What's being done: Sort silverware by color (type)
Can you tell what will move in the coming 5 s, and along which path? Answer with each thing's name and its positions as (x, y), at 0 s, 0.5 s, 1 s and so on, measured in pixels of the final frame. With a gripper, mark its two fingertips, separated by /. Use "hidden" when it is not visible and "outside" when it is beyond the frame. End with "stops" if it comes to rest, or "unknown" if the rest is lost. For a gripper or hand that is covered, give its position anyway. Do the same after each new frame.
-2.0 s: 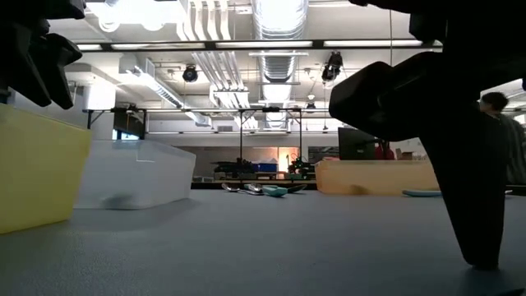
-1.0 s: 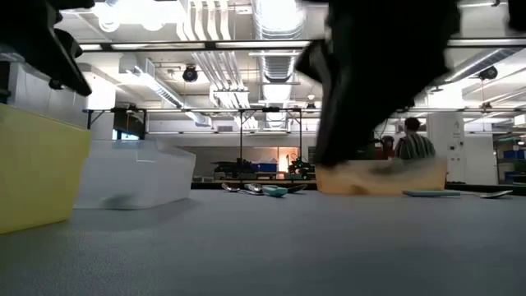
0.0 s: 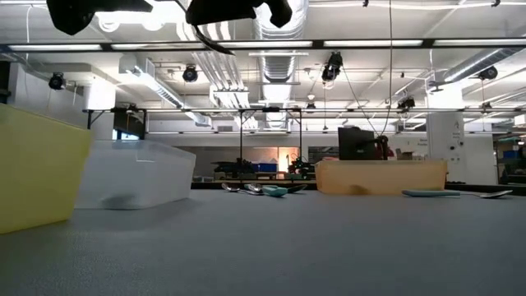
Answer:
metal spoon with pale handle: (194, 25) (193, 24) (192, 23) (182, 29) hidden hidden hidden hidden hidden hidden hidden
robot's left gripper: (153, 7)/outside outside outside outside outside outside outside outside (81, 36)/(59, 21) (97, 34)/(85, 19) (113, 40)/(106, 27)
robot's right gripper: (193, 16)/(193, 16) (192, 15)/(192, 15) (189, 14)/(189, 14) outside/(185, 0) outside/(300, 7) (406, 14)/(406, 22) (523, 12)/(510, 24) outside outside outside outside

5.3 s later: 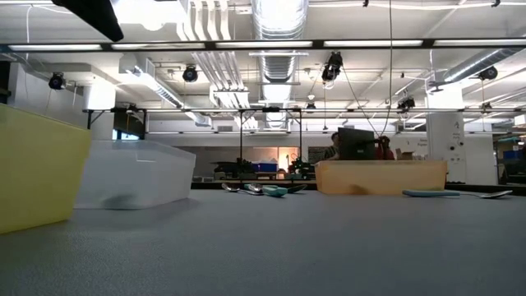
robot's left gripper: (118, 41)/(112, 29) (118, 42)/(112, 30) (159, 25)/(164, 14) (220, 3)/outside outside outside outside outside outside outside outside
robot's right gripper: outside outside (439, 22)/(439, 22) outside outside outside outside outside outside (488, 11)/(480, 30) outside

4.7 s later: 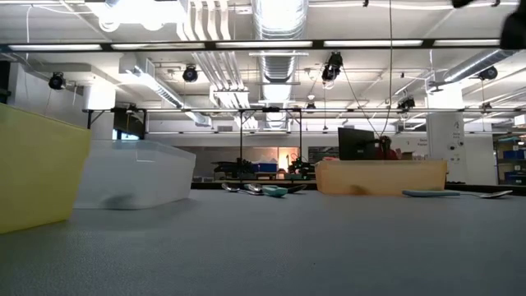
spoon with gray handle: hidden hidden hidden hidden hidden (511, 118) (345, 56) (215, 12) (199, 13) (172, 31) (129, 58)
robot's left gripper: outside outside outside outside outside (36, 36)/(27, 33) (98, 36)/(98, 23) (147, 30)/(149, 14) (194, 18)/(201, 7) (206, 22)/(208, 18) (198, 33)/(198, 32)
robot's right gripper: outside outside outside outside outside outside (283, 7)/(283, 8) outside outside outside (227, 4)/(237, 16)

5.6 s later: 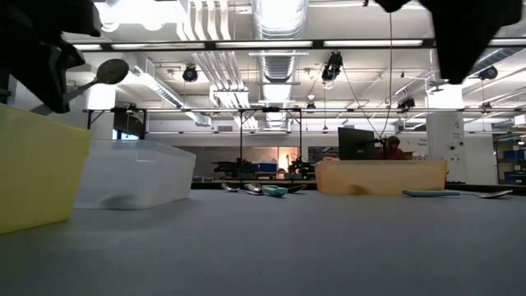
spoon with gray handle: (76, 91) (96, 146) (115, 201) stops
large metal spoon: hidden hidden hidden hidden hidden hidden hidden (299, 23) (290, 23) (276, 25) (253, 33)
robot's left gripper: (63, 113)/(62, 113) (59, 114)/(44, 111) (85, 89)/(74, 78) (100, 60)/(90, 46) (107, 67)/(99, 55) outside outside outside outside outside outside
robot's right gripper: (458, 53)/(464, 60) outside outside outside outside outside (354, 39)/(354, 39) outside outside outside (319, 1)/(322, 11)

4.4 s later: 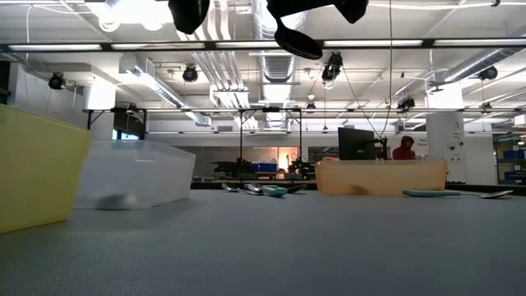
large metal spoon: (282, 23) (253, 33) hidden hidden hidden hidden hidden hidden hidden hidden hidden
robot's left gripper: outside outside outside outside outside outside (140, 82)/(139, 86) (132, 90)/(136, 89) (129, 47)/(134, 45) (119, 10)/(125, 8) (120, 9)/(126, 8)
robot's right gripper: outside outside/(301, 2) (409, 61)/(409, 62) (413, 78)/(411, 76) (402, 105)/(401, 103) (391, 124)/(393, 122) (405, 144)/(409, 142) (444, 167)/(446, 166) (444, 197)/(445, 195) (443, 200)/(444, 198) (443, 202)/(444, 201)

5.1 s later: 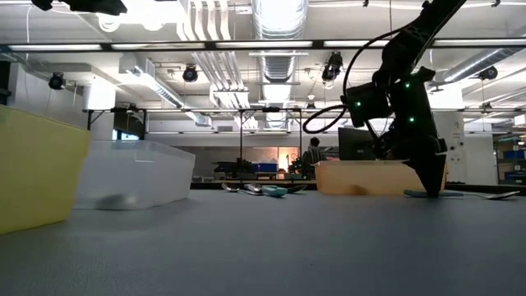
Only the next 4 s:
utensil with light blue handle: (460, 195) (454, 197) (436, 177) (385, 127) (274, 74) (233, 48) (224, 28) (227, 37) (226, 34)
robot's left gripper: (122, 10)/(127, 8) (124, 10)/(129, 9) (124, 10)/(129, 9) (131, 17)/(136, 15) (164, 13)/(166, 10) (191, 5)/(193, 2) (222, 25)/(226, 22) (217, 29)/(223, 24) (225, 32)/(231, 27)
robot's right gripper: (443, 202)/(444, 201) (426, 197)/(427, 197) (432, 186)/(433, 186) (355, 120)/(356, 122) (264, 61)/(265, 63) (222, 23)/(223, 25) (221, 18)/(222, 21) (223, 23)/(224, 25) (220, 16)/(220, 18)

